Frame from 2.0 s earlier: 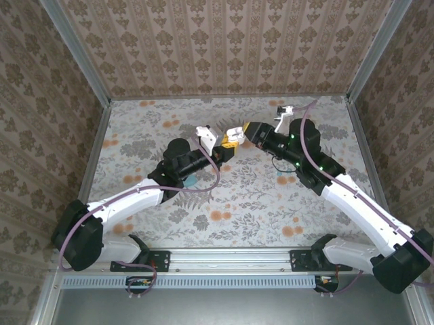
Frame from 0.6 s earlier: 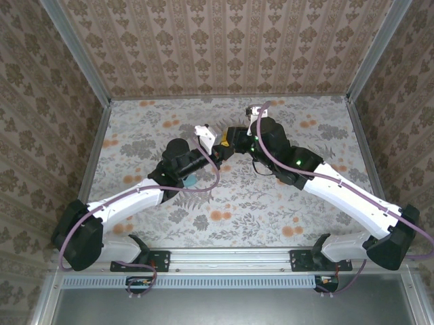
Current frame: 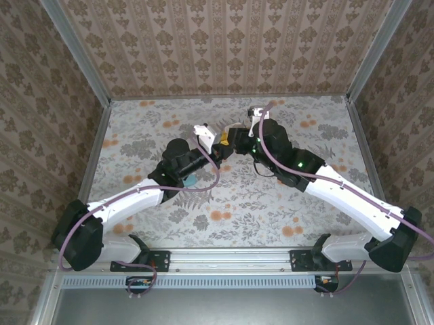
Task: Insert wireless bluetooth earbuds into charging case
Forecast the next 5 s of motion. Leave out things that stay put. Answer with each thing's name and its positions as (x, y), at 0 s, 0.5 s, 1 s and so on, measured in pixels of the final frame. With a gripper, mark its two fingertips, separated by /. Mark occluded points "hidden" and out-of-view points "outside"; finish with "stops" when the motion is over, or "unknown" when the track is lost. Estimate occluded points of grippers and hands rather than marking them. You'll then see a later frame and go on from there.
robot's right gripper: (231, 129)/(238, 129) (230, 130)/(237, 130) (228, 130)/(235, 130) (229, 132)/(236, 132) (228, 132)/(237, 132) (229, 130)/(238, 131) (236, 129)/(245, 129) (241, 137)/(243, 137) (236, 140)/(238, 140) (236, 138)/(238, 138) (237, 136)/(240, 136)

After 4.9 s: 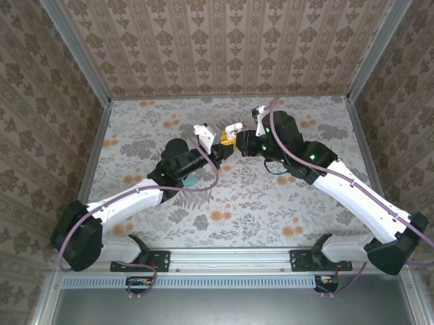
white charging case: (235, 131) (235, 132) (235, 132) (235, 132) (235, 132) (235, 133) (235, 134) (244, 146) (245, 145) (242, 143) (237, 138)
robot's left gripper: (233, 135)/(237, 139) (234, 136)/(237, 139) (234, 136)/(237, 139) (234, 136)/(237, 140) (234, 136)/(237, 140) (234, 137)/(237, 140) (235, 137)/(238, 141) (241, 147)/(243, 152) (243, 146)/(245, 151) (240, 143)/(243, 148) (233, 136)/(235, 138)
robot's right gripper: (237, 136)/(240, 136) (237, 135)/(240, 135) (235, 132)/(238, 132) (234, 132)/(238, 131) (239, 130)/(243, 130) (231, 133)/(234, 132) (235, 129)/(241, 129) (257, 120)/(267, 125) (245, 129)/(254, 134) (249, 135)/(257, 138) (267, 138)/(278, 141)

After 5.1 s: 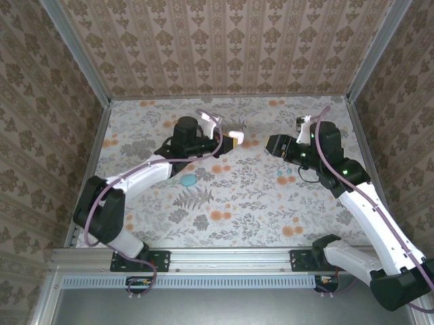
white charging case: (236, 137) (243, 149) (239, 148) (238, 148) (237, 148) (237, 148) hidden (237, 148) (237, 148) (237, 148) hidden
blue oval charging case: (189, 180) (189, 180) (189, 180) (189, 180) (189, 180) (189, 180) (189, 180) (189, 180) (188, 181) (194, 175) (214, 158)
robot's left gripper: (234, 138)/(237, 140) (242, 150)/(245, 149) (238, 148)/(242, 146) (233, 149)/(239, 145) (218, 146)/(227, 143) (178, 164)/(189, 160) (153, 169)/(164, 163) (139, 169)/(151, 161) (139, 171)/(150, 163) (144, 169)/(154, 162) (182, 145)/(193, 142)
robot's right gripper: (267, 140)/(279, 143) (270, 145)/(281, 150) (271, 149)/(282, 154) (271, 149)/(282, 155) (267, 151)/(277, 156) (234, 169)/(246, 166) (202, 181)/(204, 167) (193, 183)/(191, 169) (192, 187)/(190, 175) (193, 189)/(192, 181) (214, 164)/(217, 156)

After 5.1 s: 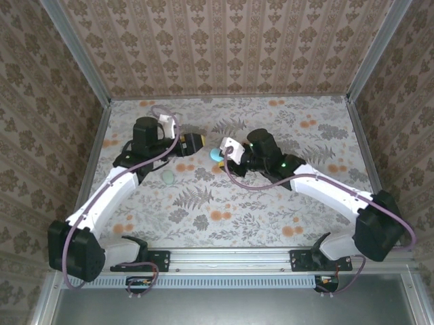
blue oval charging case: (218, 154) (226, 149) (227, 148) (229, 145) (230, 139) stops
robot's left gripper: (193, 141)/(203, 139) (214, 143)/(223, 142) (224, 145)/(227, 145) (225, 139)/(227, 137) (229, 136)/(230, 133) (229, 135)/(230, 132) (227, 137)/(230, 131) (214, 128)/(221, 132) (217, 133)/(221, 148) (224, 139)/(227, 155) (226, 138)/(229, 151)
robot's right gripper: (218, 162)/(222, 153) (226, 155)/(231, 147) (225, 153)/(230, 144) (234, 153)/(243, 139) (232, 145)/(239, 131) (231, 142)/(236, 130) (232, 141)/(235, 133) stops

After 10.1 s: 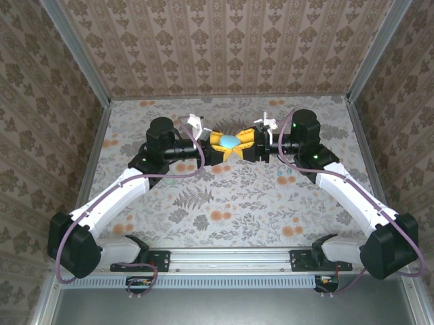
blue oval charging case: (229, 142) (230, 142) (231, 142) (232, 142) (228, 138) (225, 135) stops
robot's left gripper: (230, 141)/(232, 150) (230, 142)/(232, 149) (229, 140)/(231, 147) (232, 146)/(234, 154) (225, 143)/(229, 150) (224, 138)/(228, 145) stops
robot's right gripper: (234, 148)/(235, 139) (234, 147)/(235, 137) (234, 145)/(237, 134) (234, 136)/(239, 125) (243, 131)/(252, 121) (287, 149)/(294, 154) (277, 164)/(284, 167) (284, 164)/(292, 166) (285, 169)/(292, 170) (285, 170)/(291, 171) (281, 182)/(287, 183)

